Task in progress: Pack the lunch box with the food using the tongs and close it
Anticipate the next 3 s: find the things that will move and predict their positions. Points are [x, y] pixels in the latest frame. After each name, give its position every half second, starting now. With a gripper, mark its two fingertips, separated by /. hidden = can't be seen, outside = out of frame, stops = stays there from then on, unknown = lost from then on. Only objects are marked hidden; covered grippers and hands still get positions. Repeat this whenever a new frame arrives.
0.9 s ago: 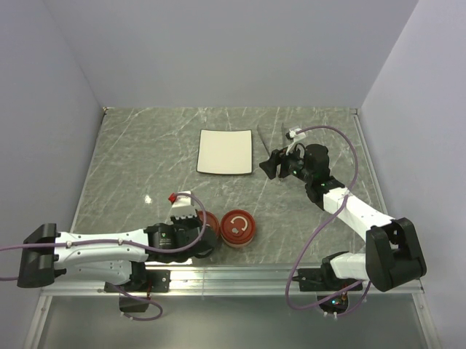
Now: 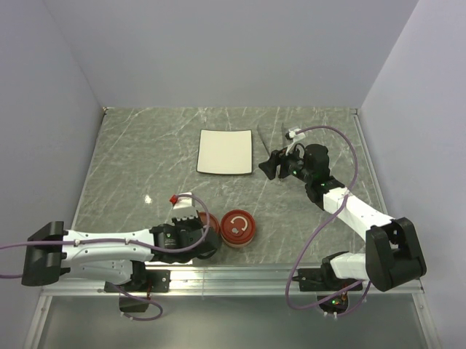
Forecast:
robot's left gripper: [200, 222]/[200, 222] [197, 222]/[206, 221] [186, 222]/[210, 218] [170, 200]/[196, 193] [148, 163]/[171, 153] [125, 151]/[146, 139] [125, 152]/[147, 140]
robot's right gripper: [259, 164]/[272, 158] [259, 165]/[272, 159] [259, 165]/[272, 159] [259, 166]/[271, 160] [265, 161]/[279, 157] [296, 139]/[313, 140] [299, 140]/[317, 141]

